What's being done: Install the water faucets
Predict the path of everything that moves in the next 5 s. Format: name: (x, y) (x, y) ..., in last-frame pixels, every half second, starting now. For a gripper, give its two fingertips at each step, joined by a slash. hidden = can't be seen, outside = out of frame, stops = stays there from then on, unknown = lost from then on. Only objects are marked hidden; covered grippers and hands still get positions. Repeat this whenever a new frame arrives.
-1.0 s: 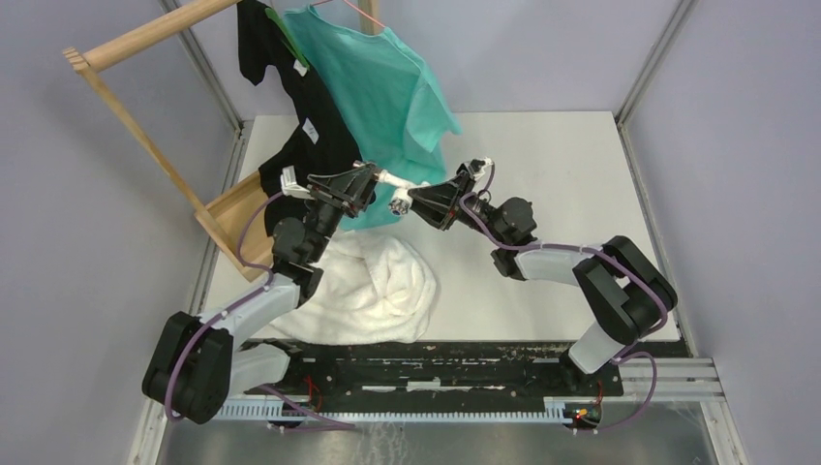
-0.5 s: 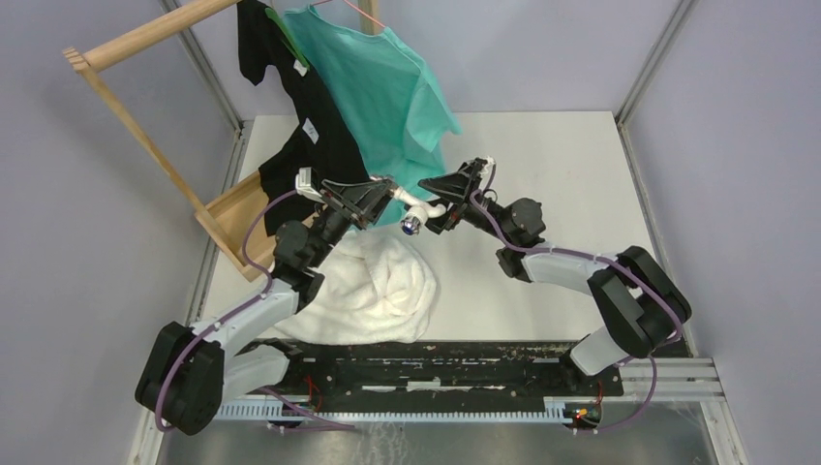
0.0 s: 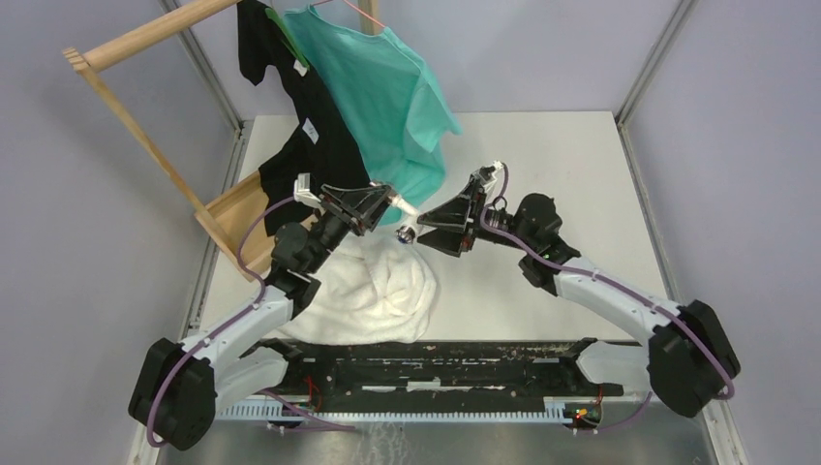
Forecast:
white faucet with chrome fittings: (404, 213) (405, 213) (406, 211) (407, 211) (436, 211) (470, 211) (504, 212) (521, 223) stops
robot's left gripper: (390, 192)/(387, 184) (385, 194)/(384, 185) (386, 190)/(385, 180) (389, 195)/(389, 184) (392, 194)/(392, 185) (394, 185)/(394, 185) (391, 210)/(399, 206) (366, 224)/(392, 216) (330, 208)/(363, 200) (317, 213)/(352, 208) (328, 219)/(362, 219)
robot's right gripper: (419, 219)/(418, 237) (441, 256)/(463, 246) (428, 268)/(450, 228) (415, 222)/(423, 207) (425, 217)/(429, 212) (436, 230)/(441, 229) (498, 226)/(504, 226) (509, 216)/(544, 225) (565, 173)/(609, 190) (596, 199)/(642, 219) (599, 205)/(646, 226)

